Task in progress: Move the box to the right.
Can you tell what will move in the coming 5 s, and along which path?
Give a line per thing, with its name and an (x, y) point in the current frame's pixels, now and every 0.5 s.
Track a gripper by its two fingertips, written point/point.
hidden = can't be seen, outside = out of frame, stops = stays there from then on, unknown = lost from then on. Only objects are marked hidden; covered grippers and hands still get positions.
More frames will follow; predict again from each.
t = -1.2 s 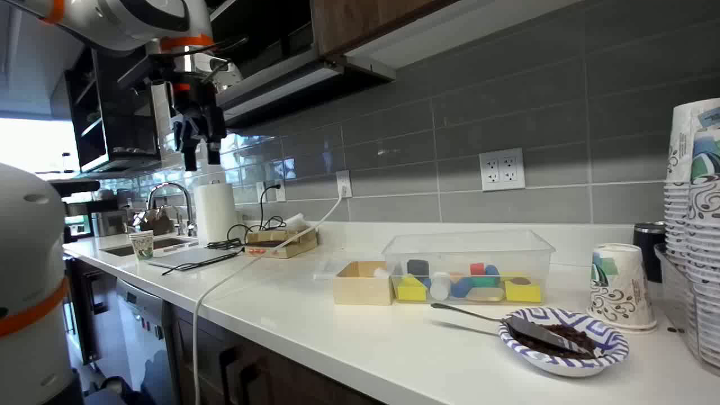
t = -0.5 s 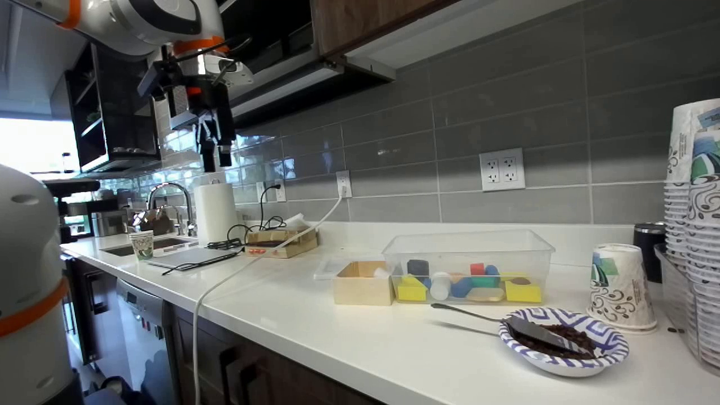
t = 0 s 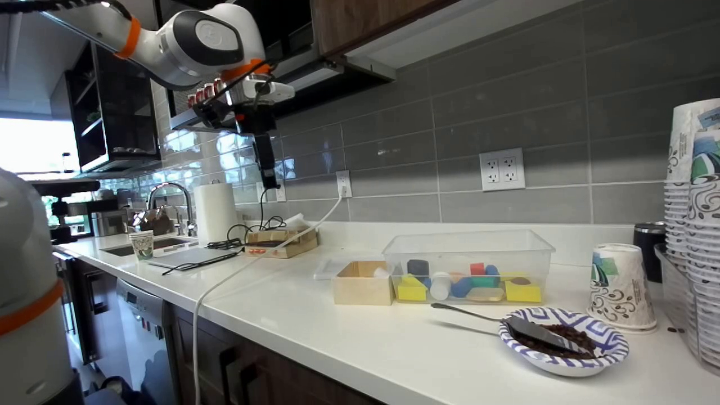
small wooden box: (363, 282) (363, 282) (363, 282) (363, 282) (363, 282) (363, 282) (361, 281) (362, 294) (363, 308) (372, 315) (396, 308)
metal spatula: (521, 327) (521, 327) (521, 327) (521, 327) (521, 327) (521, 327) (521, 327) (521, 327) (521, 327) (526, 328) (541, 330)
gripper: (274, 189)/(271, 187) (306, 222)/(311, 213) (319, 255)/(328, 243) (331, 278)/(341, 263) (339, 292)/(347, 276) (346, 298)/(349, 290) (344, 295)/(344, 294) (324, 305)/(325, 303) (307, 316)/(309, 315) (332, 333)/(334, 331) (356, 331)/(359, 329)

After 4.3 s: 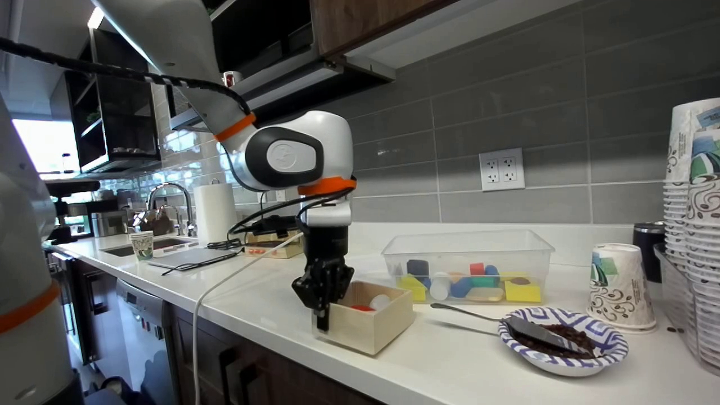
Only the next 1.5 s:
small wooden box: (363, 317) (388, 310) (413, 304) (411, 312)
blue-patterned paper bowl: (562, 341) (572, 343) (582, 344) (583, 344)
metal spatula: (521, 327) (536, 329) (551, 331) (546, 331)
gripper: (324, 328)/(327, 327) (348, 335)/(351, 333) (372, 320)/(374, 318) (365, 315)/(381, 302)

